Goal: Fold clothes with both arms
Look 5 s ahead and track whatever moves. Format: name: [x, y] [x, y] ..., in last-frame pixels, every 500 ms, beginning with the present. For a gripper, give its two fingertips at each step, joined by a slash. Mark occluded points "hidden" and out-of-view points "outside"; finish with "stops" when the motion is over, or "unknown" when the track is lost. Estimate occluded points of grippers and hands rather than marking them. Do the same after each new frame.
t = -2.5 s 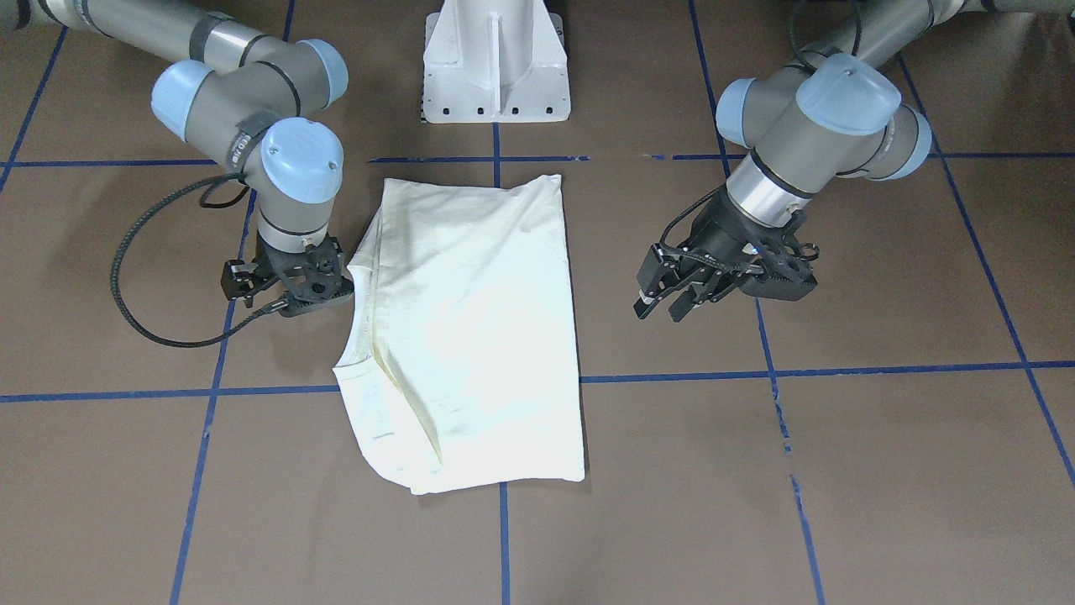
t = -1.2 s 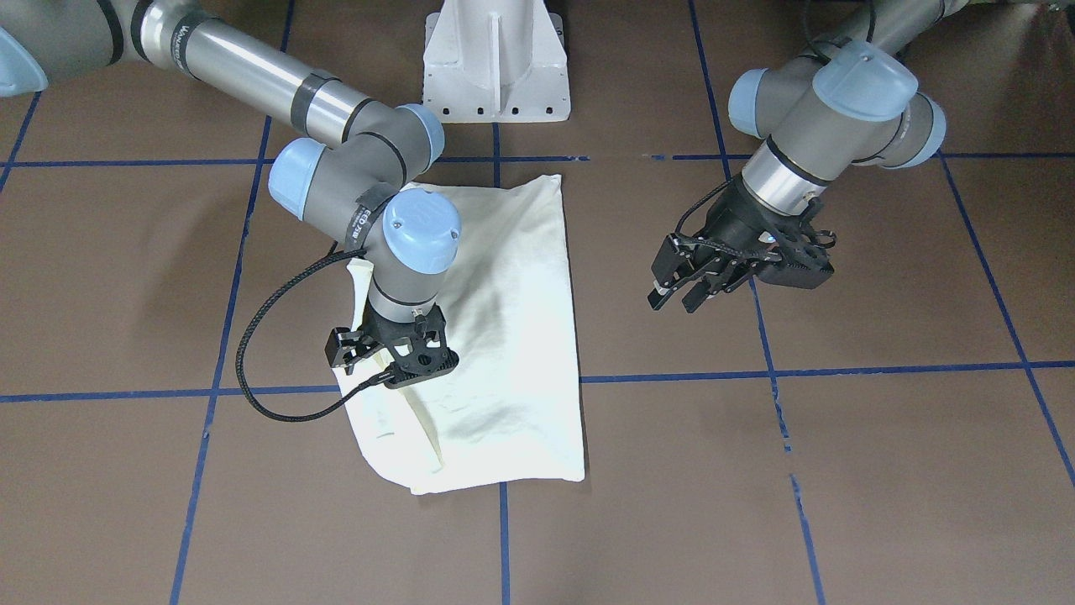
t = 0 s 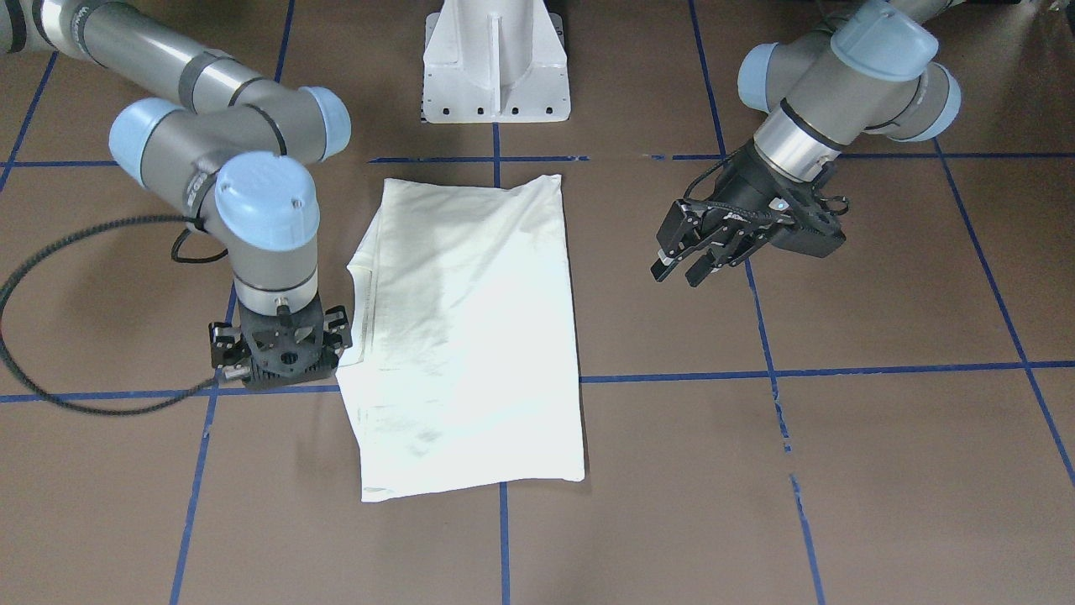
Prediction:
robot's right gripper: [322, 364]/[249, 377] [387, 249]/[327, 236] [424, 203]/[386, 180] [430, 195]/[401, 174] [419, 209]/[393, 189] [414, 211]/[389, 191] [413, 211]/[389, 193] [410, 210]/[394, 197] [416, 214]/[401, 202] [413, 212]/[405, 206] [412, 200]/[409, 198]

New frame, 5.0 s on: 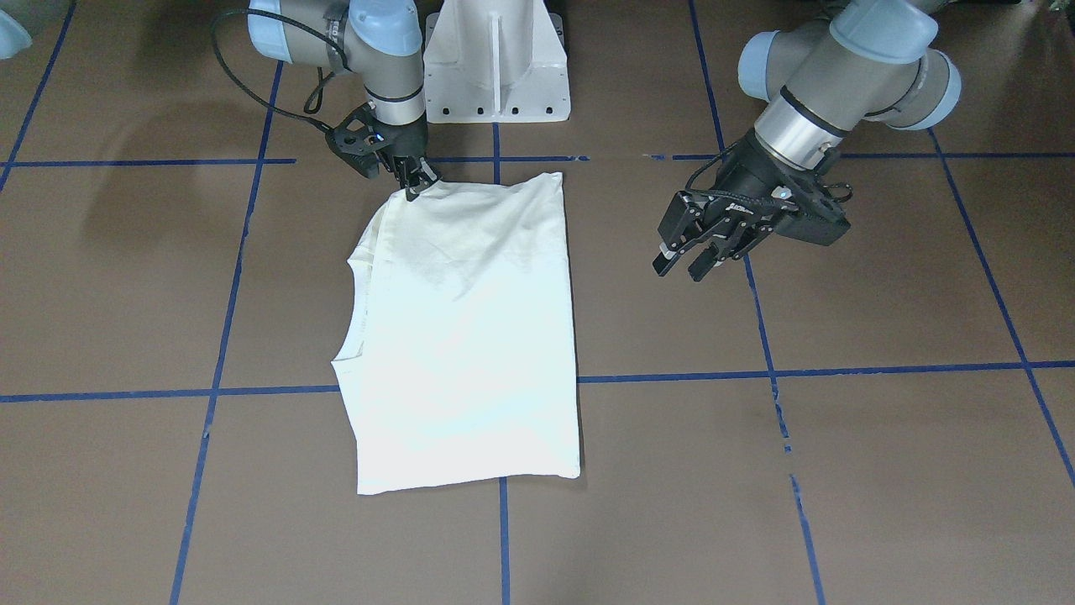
white T-shirt: [462, 338] [460, 329] [459, 326] [459, 326] [459, 326] [459, 326] [459, 326] [454, 293] [449, 257] [444, 250] [439, 275]
robot's left gripper: [688, 278]/[654, 272] [605, 235]/[575, 235] [568, 192]/[541, 195] [567, 179]/[543, 183] [562, 174]/[544, 177] [555, 169]/[537, 171] [544, 167]/[544, 167] [551, 139]/[551, 139] [547, 104]/[547, 104] [526, 111]/[526, 111] [511, 176]/[511, 176]
robot's right gripper: [412, 202]/[409, 200] [406, 189]/[403, 187] [406, 188]/[403, 186] [407, 188]/[404, 186] [407, 188]/[404, 186] [407, 188]/[404, 186] [406, 189]/[403, 186] [415, 159]/[412, 157] [409, 106]/[406, 105] [397, 112]/[394, 111] [378, 176]/[375, 174]

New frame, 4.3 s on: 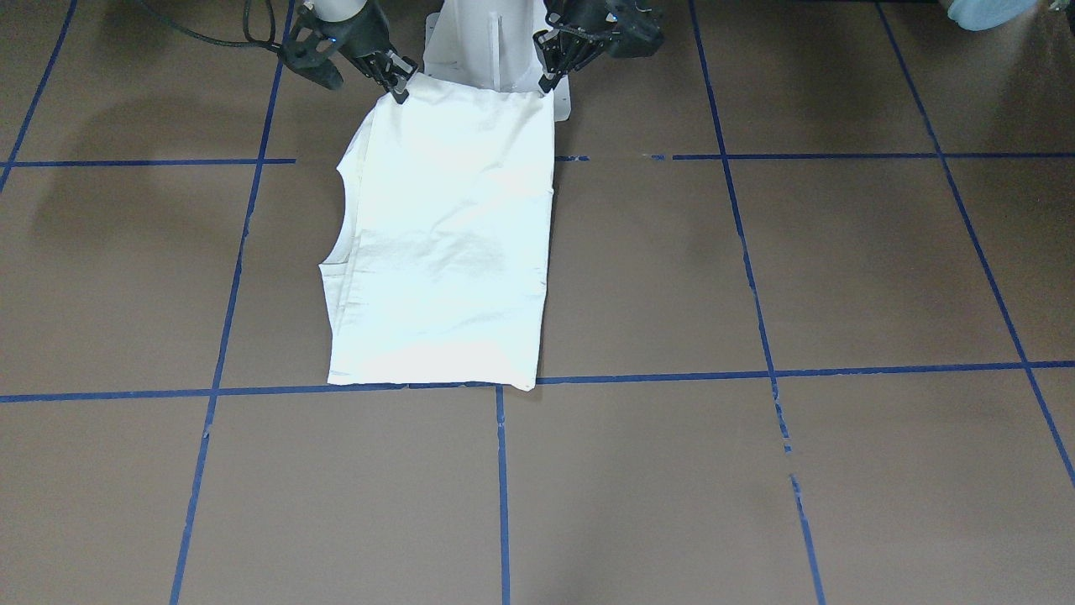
white T-shirt: [447, 239] [441, 264] [436, 289] [430, 314] [429, 326] [427, 338] stops
robot's left gripper: [538, 87]/[538, 87] [518, 143]/[517, 143] [509, 212]/[508, 212] [503, 269]/[503, 269] [516, 308]/[516, 309] [530, 335]/[530, 335] [557, 360]/[528, 364] [554, 314]/[541, 315] [642, 267]/[642, 267] [877, 276]/[876, 276] outside
robot's right gripper: [402, 103]/[399, 101] [384, 142]/[381, 141] [373, 217]/[370, 215] [363, 285]/[360, 282] [359, 329]/[355, 326] [356, 360]/[352, 357] [353, 400]/[308, 377] [361, 380]/[318, 358] [256, 346]/[213, 331] [52, 306]/[0, 300] outside

